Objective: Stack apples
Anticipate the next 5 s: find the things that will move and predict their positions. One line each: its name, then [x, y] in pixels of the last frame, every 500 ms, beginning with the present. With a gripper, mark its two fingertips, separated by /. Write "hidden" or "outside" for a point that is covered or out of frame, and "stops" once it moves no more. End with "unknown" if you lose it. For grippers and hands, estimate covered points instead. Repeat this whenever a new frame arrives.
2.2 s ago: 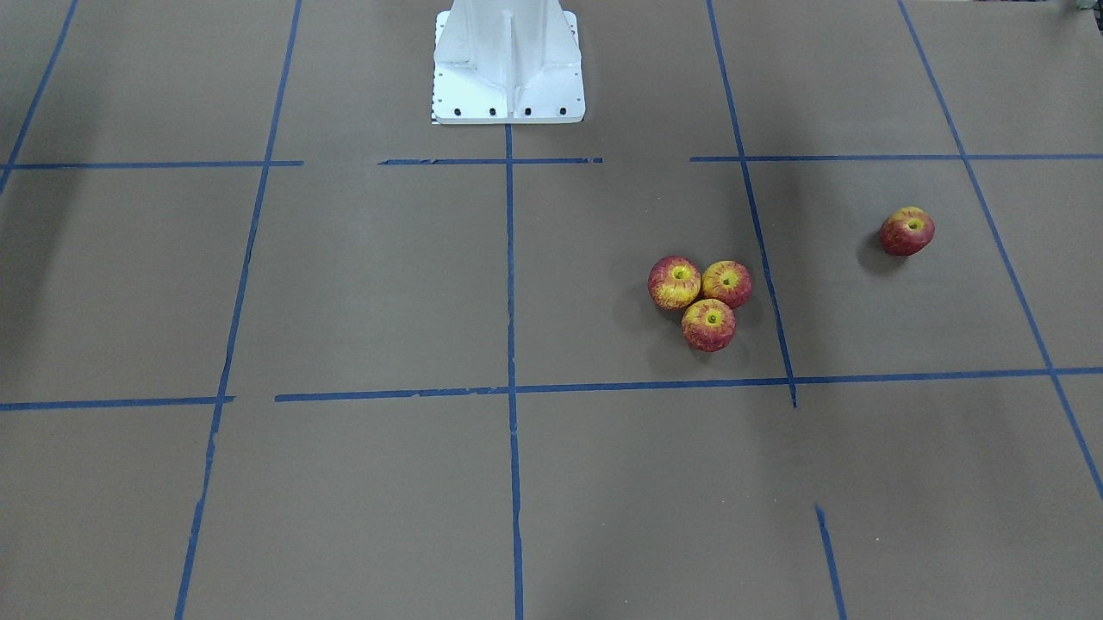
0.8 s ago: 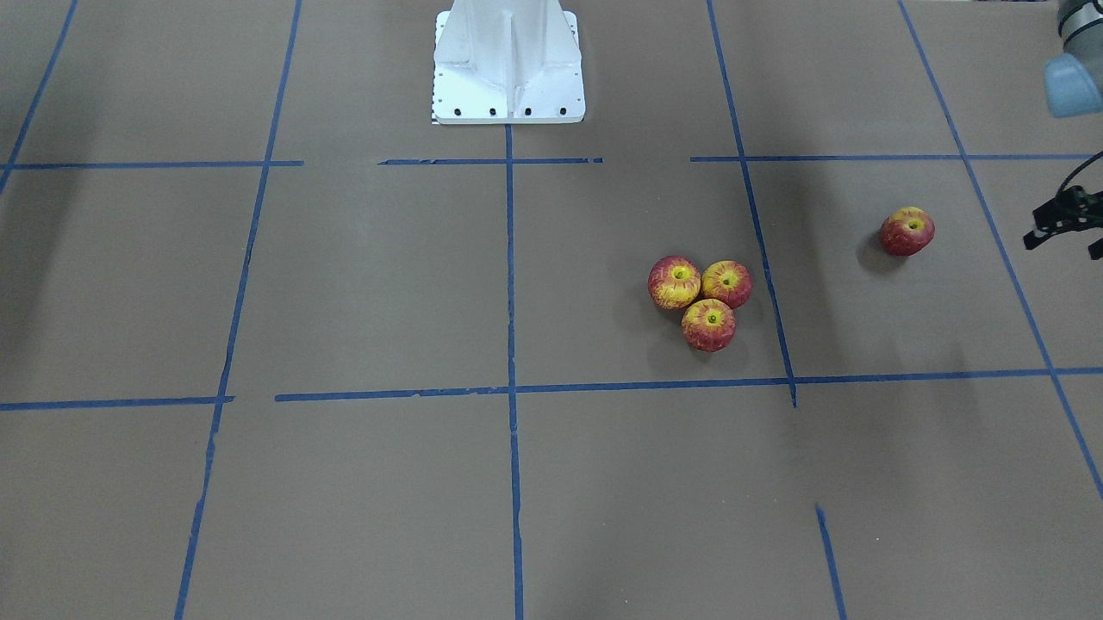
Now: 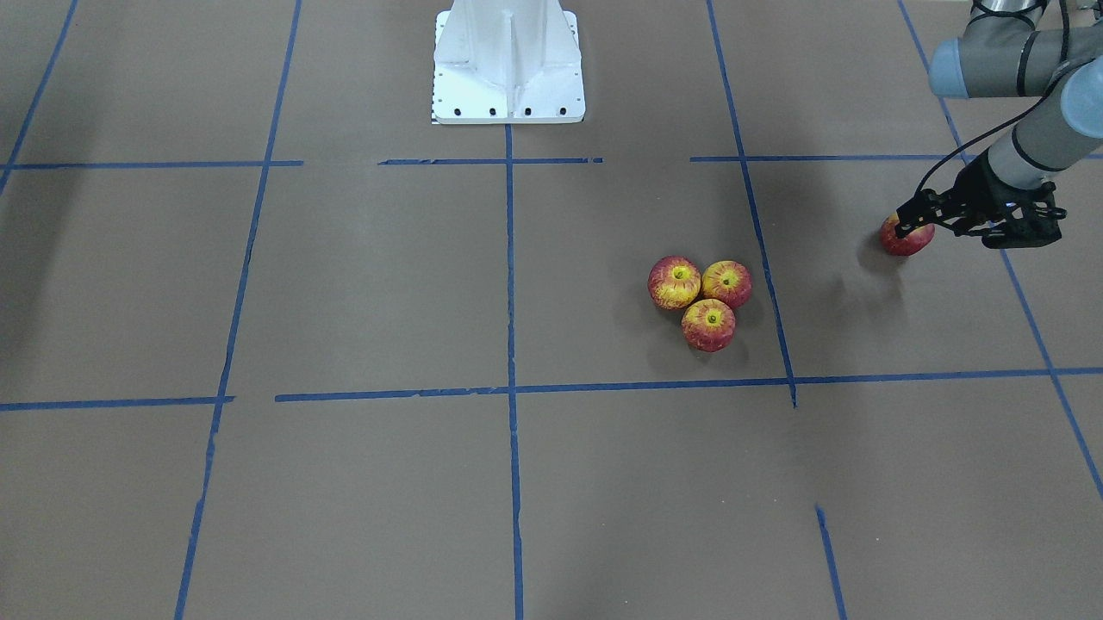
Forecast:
red and yellow apple: [907, 231] [904, 230] [902, 230] [900, 229] [829, 242] [759, 256] [737, 263] [726, 269] [718, 272] stops
robot's left gripper: [950, 233]/[897, 234] [937, 230]/[884, 232] [927, 229]/[876, 232] [910, 230]/[870, 230] [871, 219]/[827, 220] [769, 252]/[725, 255] [729, 258]/[685, 261] [730, 269]/[686, 272] [728, 273]/[684, 276] [724, 276]/[680, 277] [740, 266]/[682, 267]

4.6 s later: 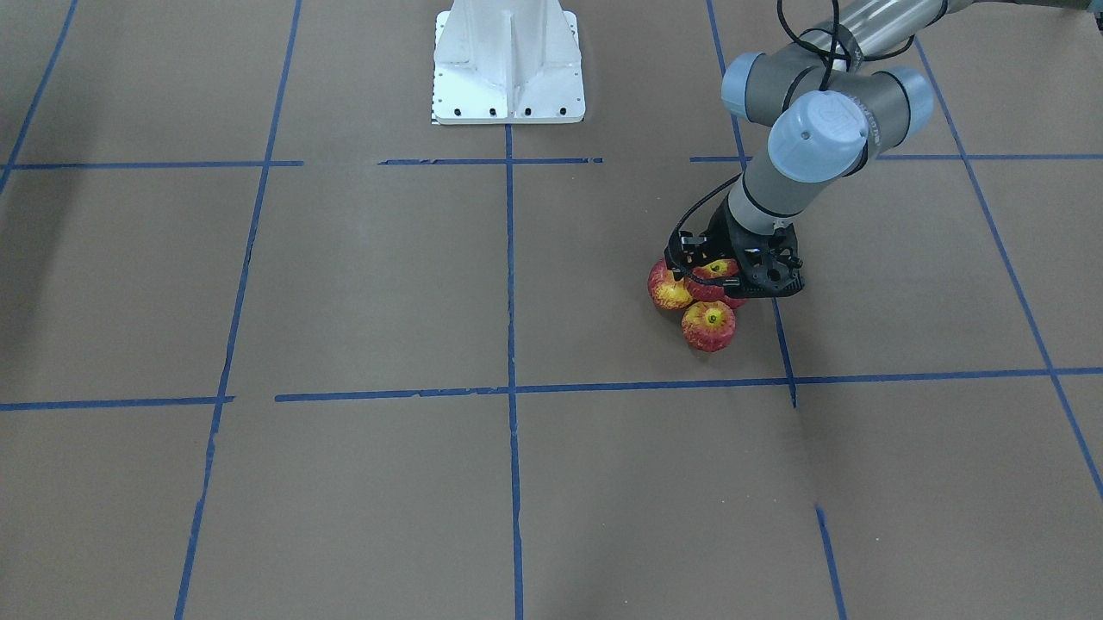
robot's left gripper: [726, 275]/[679, 276] [748, 259]/[689, 260] [847, 223]/[781, 225] [1049, 193]/[975, 189] outside outside outside outside stops

